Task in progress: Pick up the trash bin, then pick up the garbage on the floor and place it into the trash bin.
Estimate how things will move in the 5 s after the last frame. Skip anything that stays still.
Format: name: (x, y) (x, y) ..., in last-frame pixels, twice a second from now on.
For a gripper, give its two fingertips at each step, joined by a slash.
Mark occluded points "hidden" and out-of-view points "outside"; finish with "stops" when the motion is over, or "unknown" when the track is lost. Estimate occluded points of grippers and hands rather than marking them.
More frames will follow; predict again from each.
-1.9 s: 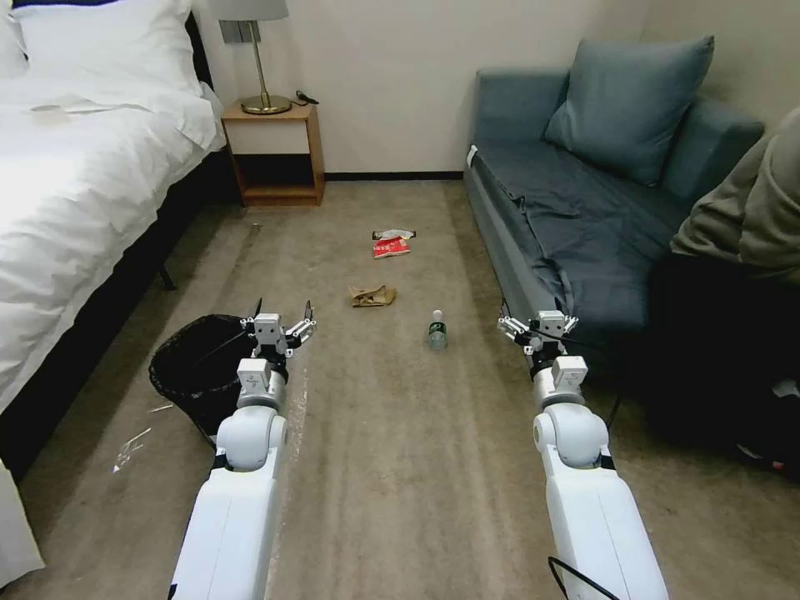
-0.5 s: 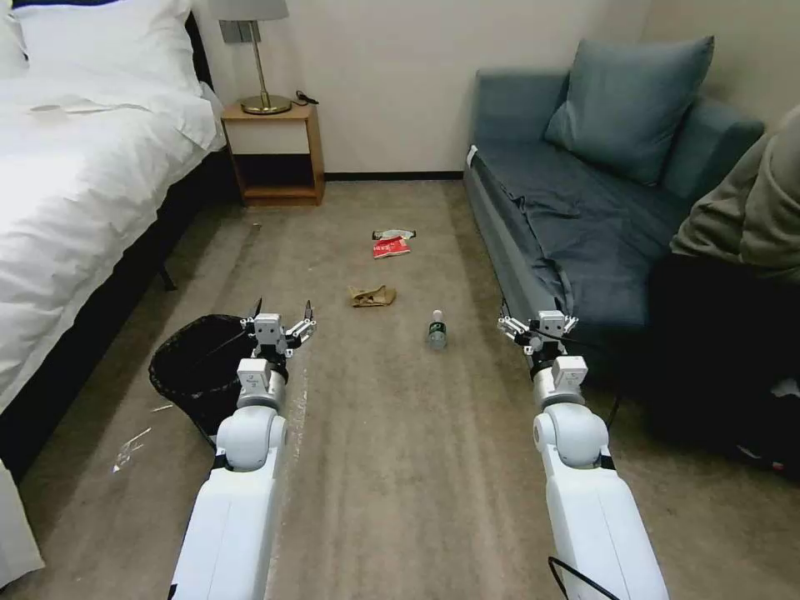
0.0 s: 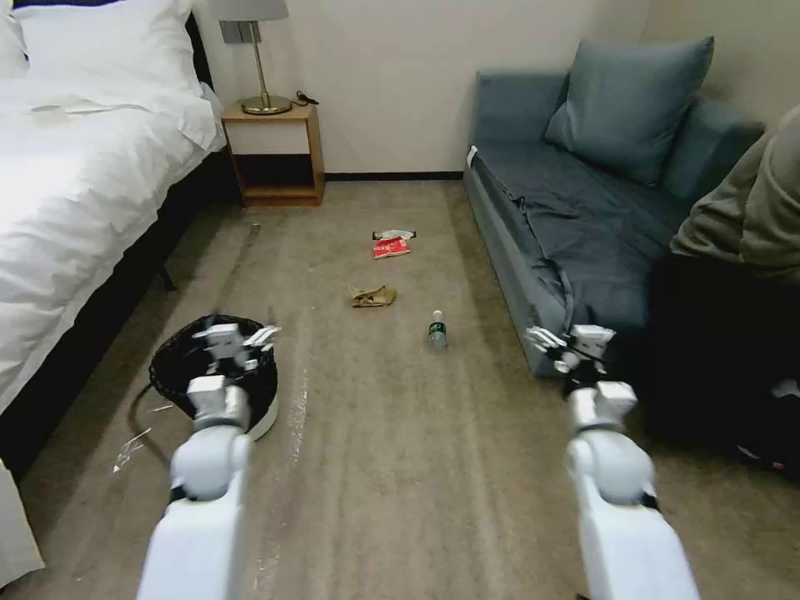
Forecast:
trash bin with black liner: (216, 380) (216, 380) (216, 380) (216, 380) (216, 380) (216, 380) (216, 380) (212, 379) (204, 376) (196, 374) (182, 380)
robot's left gripper: (188, 321)/(246, 315) (90, 339)/(167, 328) (68, 377)/(138, 349) (75, 408)/(124, 363) (100, 401)/(138, 357) (134, 402)/(166, 361) (163, 408)/(188, 373) (173, 399)/(184, 385) (175, 397)/(175, 396) (140, 384)/(141, 383) (109, 379)/(110, 379)
robot's right gripper: (610, 312)/(552, 310) (622, 300)/(556, 312) (589, 307)/(530, 321) (588, 316)/(529, 332) (582, 318)/(524, 336) (570, 325)/(513, 344) (566, 328)/(509, 349) (562, 330)/(505, 351) (560, 331)/(503, 352) (572, 329)/(514, 336) (572, 331)/(514, 336)

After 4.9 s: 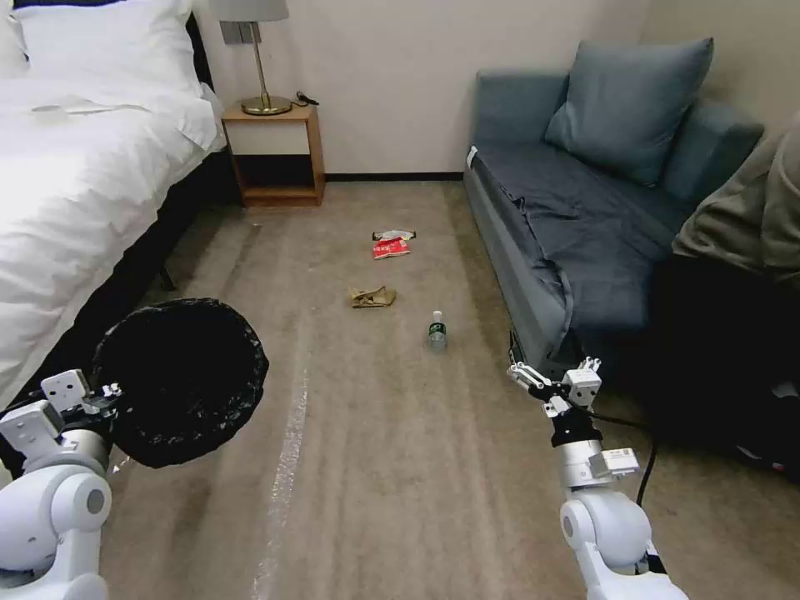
plastic bottle with green label: (438, 331) (438, 331) (438, 331) (436, 339) (439, 346) (440, 357) (442, 371) (444, 389) (447, 408) (449, 429) (451, 453)
crumpled brown paper bag: (372, 297) (372, 297) (372, 297) (371, 303) (372, 309) (371, 318) (370, 329) (369, 342) (368, 357) (366, 373) (363, 392)
robot's right gripper: (569, 331)/(512, 335) (583, 332)/(524, 337) (581, 335)/(523, 340) (584, 339)/(526, 343) (584, 339)/(526, 344) (587, 339)/(528, 345) (590, 339)/(531, 344) stops

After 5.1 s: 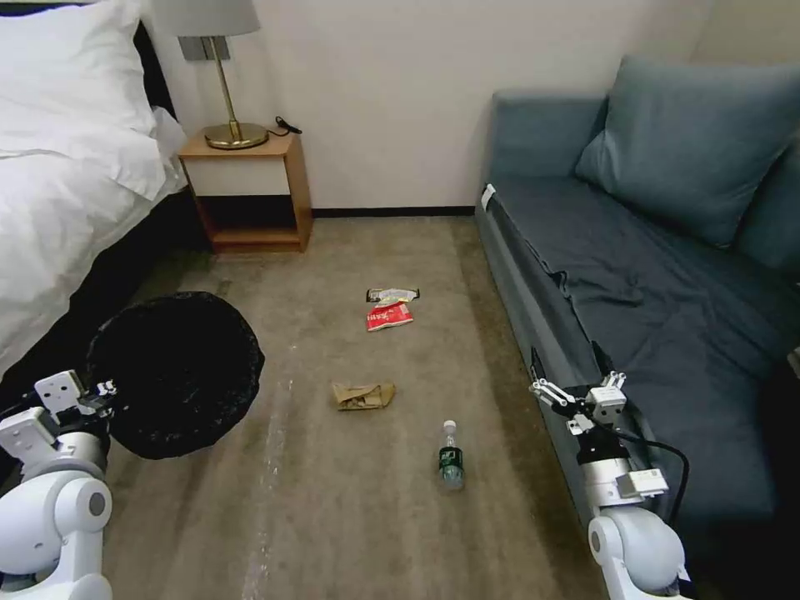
trash bin with black liner: (176, 375) (177, 373) (178, 371) (186, 382) (191, 389) (192, 399) (189, 403) (184, 401) (182, 399) (189, 403) (196, 401)
plastic bottle with green label: (451, 457) (454, 484) (455, 499) (455, 501) (455, 501) (455, 501) (452, 497) (446, 491) (448, 487) (413, 401) (312, 338)
crumpled brown paper bag: (362, 396) (362, 416) (360, 427) stops
robot's left gripper: (105, 376)/(107, 375) (105, 372)/(107, 372) (106, 369)/(107, 368) (118, 380)/(119, 380) (124, 385)/(125, 385) (124, 393)/(125, 392) (111, 403)/(112, 402) (111, 400)/(112, 399) (109, 399)/(110, 398) (117, 405)/(118, 404) (130, 400)/(131, 400)
robot's right gripper: (592, 344)/(533, 350) (588, 346)/(529, 354) (578, 344)/(519, 355) (506, 371)/(460, 372) (474, 432)/(430, 426) (456, 494)/(411, 488) (464, 503)/(421, 501) (463, 494)/(431, 494) (455, 490)/(444, 490) (433, 423)/(426, 423) (293, 330)/(285, 333)

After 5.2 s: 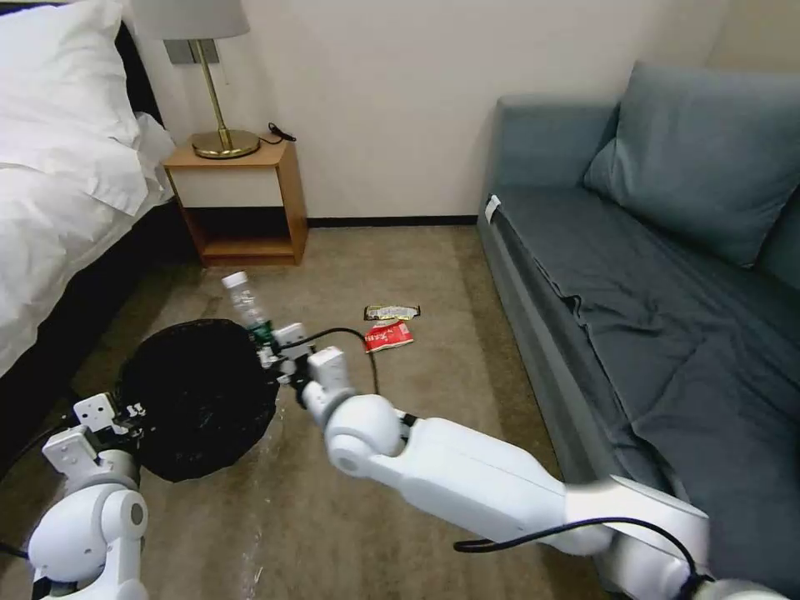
trash bin with black liner: (199, 399) (201, 396) (204, 397) (203, 396) (199, 400) (195, 403) (196, 409) (192, 413) (189, 413) (188, 409) (189, 405)
plastic bottle with green label: (258, 324) (207, 354) (195, 382) (200, 423) (200, 425) (200, 428) (202, 433) (198, 437) (194, 437) (193, 433) (194, 429)
robot's left gripper: (131, 399)/(132, 399) (136, 395)/(138, 395) (138, 397)/(139, 396) (138, 394)/(139, 393) (130, 395)/(131, 395) (125, 403)/(126, 403) (127, 409)/(128, 409) (126, 414)/(127, 413) (119, 416)/(120, 416) (120, 410)/(121, 410) (119, 407)/(120, 407)
robot's right gripper: (262, 334)/(253, 338) (219, 368)/(210, 373) (215, 377)/(180, 400) (227, 343)/(171, 377) (316, 277)/(271, 303) (343, 345)/(323, 382) (355, 390)/(346, 429) (367, 401)/(356, 439) (373, 410)/(363, 440) (365, 416)/(362, 424) (364, 427)/(364, 427)

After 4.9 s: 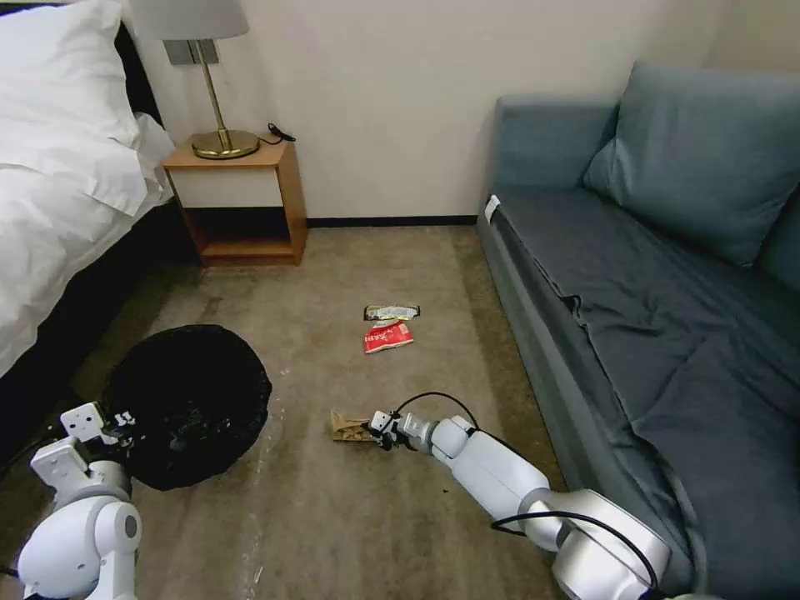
trash bin with black liner: (188, 406) (193, 400) (198, 390) (201, 386) (202, 391) (204, 389) stops
plastic bottle with green label: (192, 430) (198, 425) (204, 415) (208, 412) (209, 417) (210, 416) hidden hidden hidden hidden hidden
crumpled brown paper bag: (360, 429) (357, 390) (342, 290) (254, 255) (182, 320) (202, 371) (209, 408) (211, 405) (214, 406) stops
robot's left gripper: (118, 408)/(120, 407) (126, 403)/(127, 402) (131, 390)/(132, 390) (135, 387)/(136, 387) (138, 391)/(139, 391) (141, 390)/(142, 389) (144, 384)/(146, 384) (150, 381)/(151, 380) (153, 383)/(154, 382) (149, 386)/(150, 385) (148, 388)/(149, 388)
robot's right gripper: (364, 427)/(364, 427) (362, 380)/(361, 381) (355, 286)/(355, 286) (268, 255)/(268, 255) (204, 317)/(204, 318) (228, 330)/(214, 341) (345, 253)/(302, 268) (533, 297)/(482, 293) (536, 327)/(483, 329) (531, 337)/(479, 341) (527, 343)/(476, 347)

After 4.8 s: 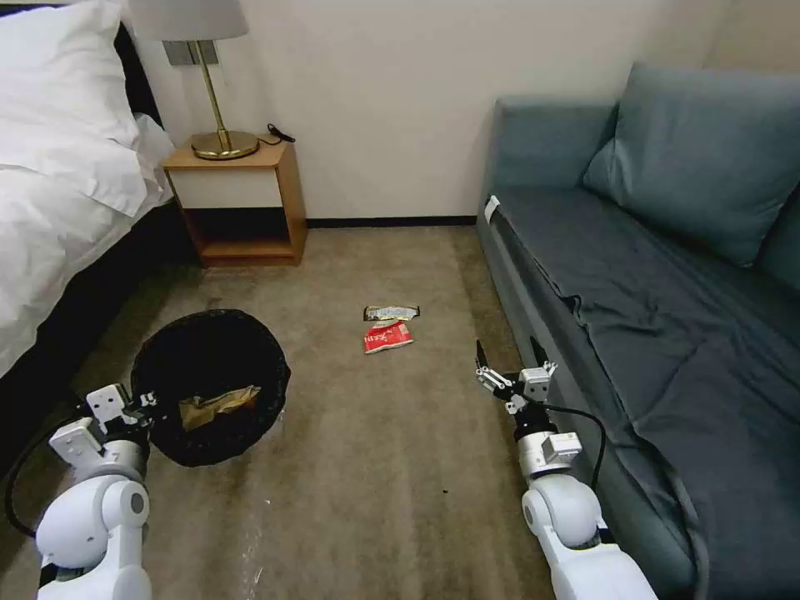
robot's right gripper: (530, 340)/(478, 345) (527, 345)/(476, 349) (527, 350)/(477, 354) (527, 353)/(477, 358) (527, 355)/(476, 360) (526, 354)/(475, 359) (519, 355)/(469, 362) (516, 354)/(466, 363) (461, 335)/(421, 364) (381, 388)/(371, 432) (381, 413)/(379, 456)

